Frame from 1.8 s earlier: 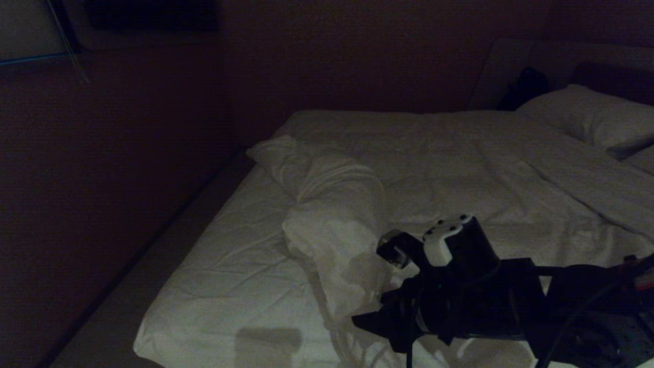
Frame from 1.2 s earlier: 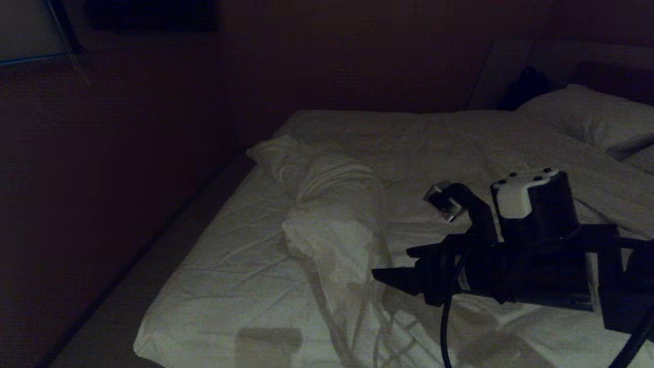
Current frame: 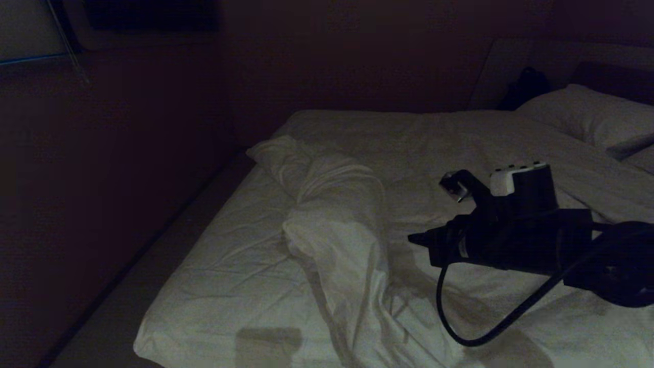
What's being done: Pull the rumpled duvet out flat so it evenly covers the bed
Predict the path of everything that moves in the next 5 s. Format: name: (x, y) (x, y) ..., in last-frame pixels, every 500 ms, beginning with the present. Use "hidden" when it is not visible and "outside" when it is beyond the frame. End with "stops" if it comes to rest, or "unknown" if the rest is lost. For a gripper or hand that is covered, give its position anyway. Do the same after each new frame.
robot's right gripper: (415, 235) (412, 231) (398, 233) (393, 237) (392, 240) (391, 238) (384, 240) (371, 236) (357, 241) (349, 249) (350, 251)

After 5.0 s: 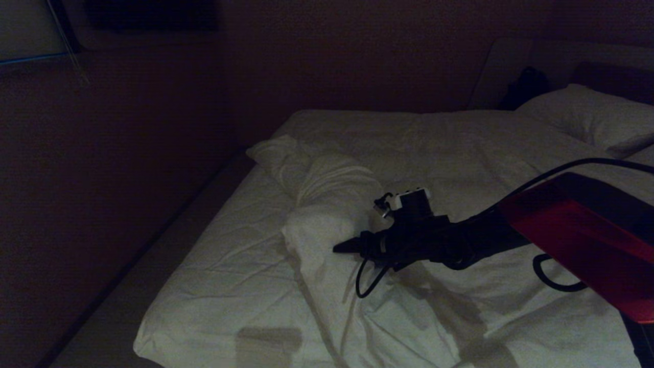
robot's right gripper: (350, 251) (350, 251) (349, 251) (341, 251) (325, 262) (312, 284) (307, 293) (306, 299) (311, 286) (342, 237) (370, 204)

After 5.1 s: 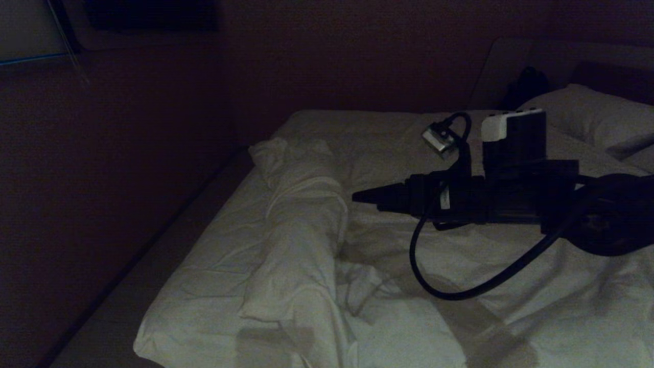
robot's right gripper: (373, 201) (424, 154) (514, 88) outside outside outside stops

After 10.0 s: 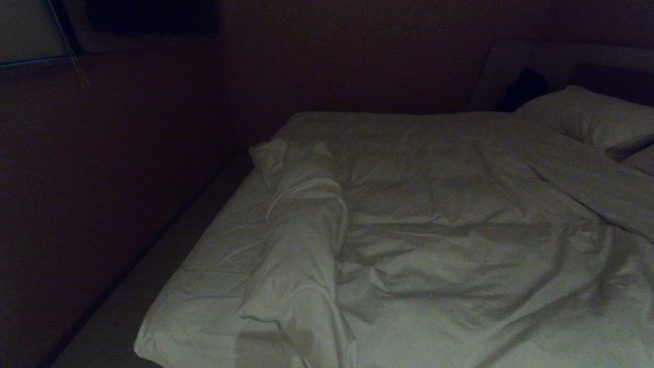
robot's left gripper: outside outside outside outside outside outside outside (115, 305) (185, 243) (213, 238) (225, 252)

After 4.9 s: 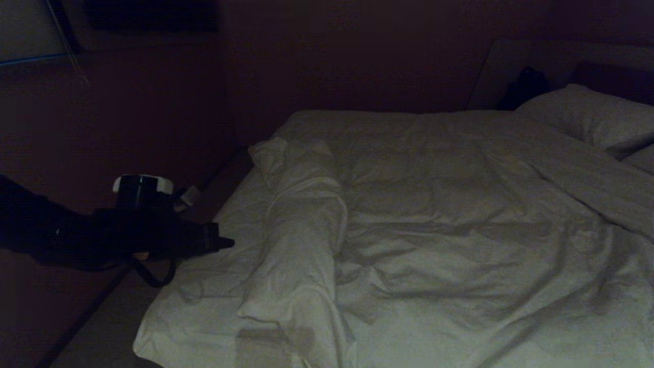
robot's left gripper: (220, 247) (234, 263) (244, 281) (260, 289) (267, 298) (270, 301) (270, 299) (270, 298) (270, 298) (270, 297) (268, 282)

